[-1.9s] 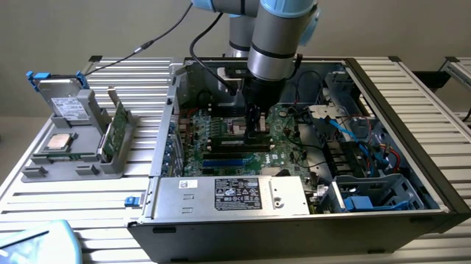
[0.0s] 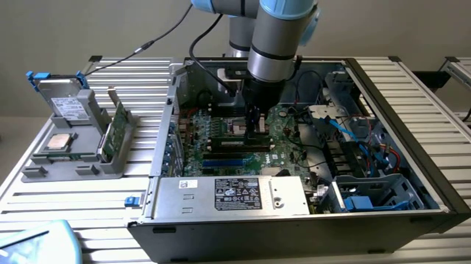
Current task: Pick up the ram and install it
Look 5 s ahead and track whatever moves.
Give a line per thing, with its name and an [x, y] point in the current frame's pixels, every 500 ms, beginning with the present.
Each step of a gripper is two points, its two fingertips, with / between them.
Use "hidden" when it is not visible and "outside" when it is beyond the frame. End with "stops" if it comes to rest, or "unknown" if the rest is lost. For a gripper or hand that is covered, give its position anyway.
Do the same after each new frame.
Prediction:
gripper: [248, 140]/[248, 141] [248, 140]/[248, 142] [248, 141]/[248, 142] [248, 141]/[248, 142] [248, 141]/[248, 142] [248, 142]/[248, 143] [248, 142]/[248, 143] [248, 141]/[248, 143] [247, 139]/[249, 145] [246, 137]/[248, 146] [241, 134]/[243, 143]

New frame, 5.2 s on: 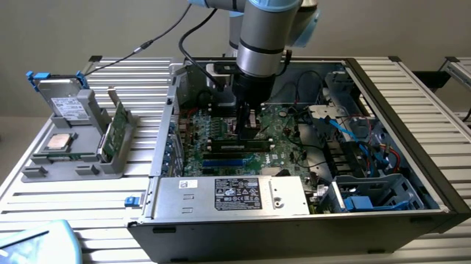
gripper: [240, 133]/[241, 143] [240, 135]/[241, 141] [240, 138]/[240, 138] [241, 137]/[241, 138] [243, 137]/[243, 138] [247, 137]/[247, 138] [247, 137]/[247, 138] [247, 137]/[247, 138] [247, 137]/[247, 138] [253, 137]/[253, 138] [256, 138]/[256, 138]

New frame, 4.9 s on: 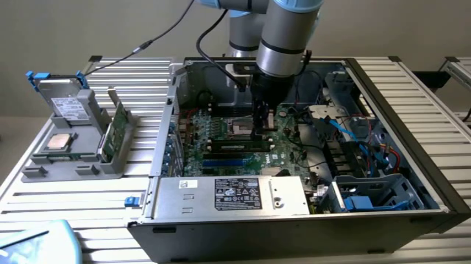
gripper: [255, 138]/[255, 138] [257, 138]/[257, 138] [256, 139]/[256, 140] [256, 141]/[256, 141] [255, 140]/[255, 140] [250, 137]/[250, 137] [243, 137]/[243, 137] [240, 138]/[240, 138] stops

